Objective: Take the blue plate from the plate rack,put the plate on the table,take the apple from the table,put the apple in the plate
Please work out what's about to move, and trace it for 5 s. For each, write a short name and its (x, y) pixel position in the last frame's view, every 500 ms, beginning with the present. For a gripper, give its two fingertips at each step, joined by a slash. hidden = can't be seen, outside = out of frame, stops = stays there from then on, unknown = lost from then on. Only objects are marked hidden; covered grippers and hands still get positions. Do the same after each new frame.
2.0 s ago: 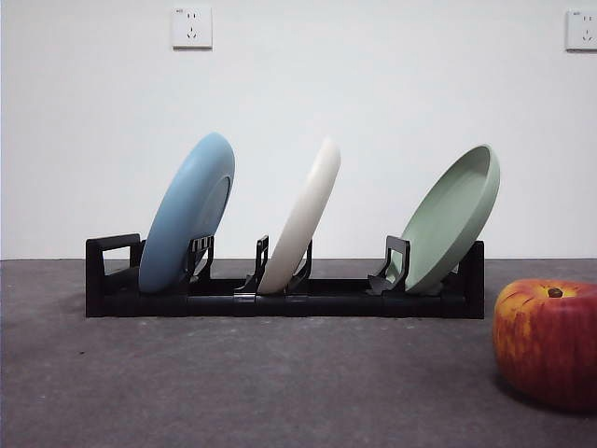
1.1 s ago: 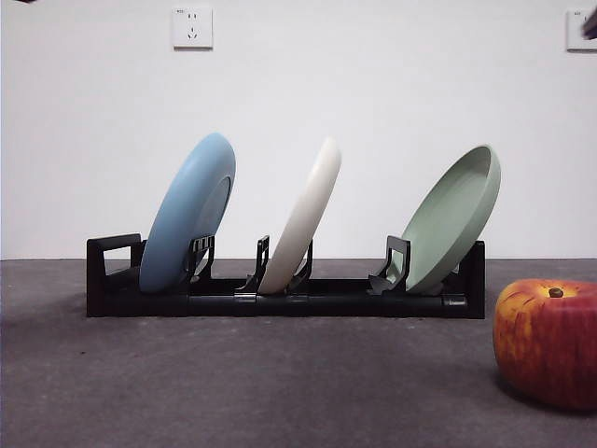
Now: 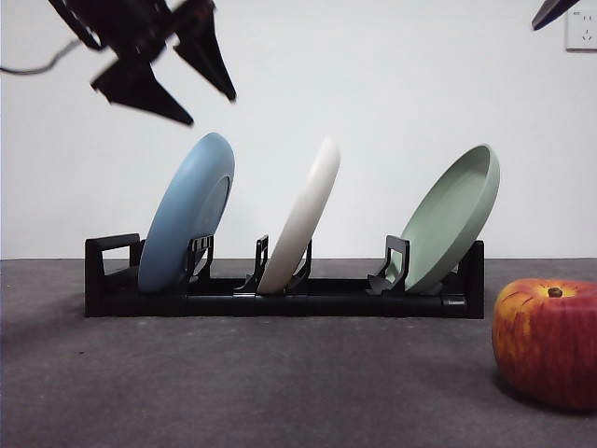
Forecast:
blue plate: (188, 213) (185, 207) (186, 136) (158, 10) (143, 96) (214, 313) (225, 367) stops
red apple: (555, 343) (555, 343) (555, 343) (555, 343) (555, 343) (555, 343) (555, 343) (544, 332) (442, 277) (270, 245) (241, 304)
left gripper: (192, 123)/(234, 99) (202, 149)/(221, 147) (207, 135)/(218, 140) outside outside (280, 266)/(311, 295) (285, 252)/(349, 308) outside outside outside outside
right gripper: (518, 0)/(534, 29) (518, 0)/(534, 30) (518, 0)/(533, 29) (519, 0)/(534, 30) (522, 0)/(538, 35) (521, 0)/(537, 37) (511, 84)/(554, 116) (491, 265)/(583, 266) (396, 282)/(492, 262) (224, 245)/(317, 245) (201, 236)/(296, 234)

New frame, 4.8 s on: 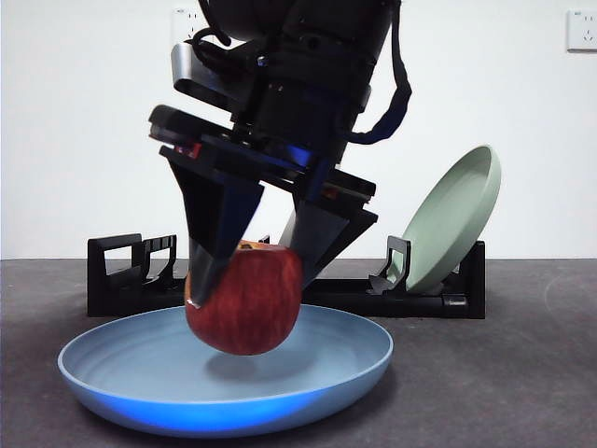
red apple: (243, 298) (237, 315) (232, 326) stops
right gripper: (193, 304)/(297, 291) (215, 118)/(295, 136) (229, 0)/(294, 37) (451, 55)/(447, 45) (481, 56)/(477, 46) (492, 57)/(487, 47) (492, 57)/(487, 47) (492, 57)/(487, 47) (494, 58)/(490, 48) outside outside

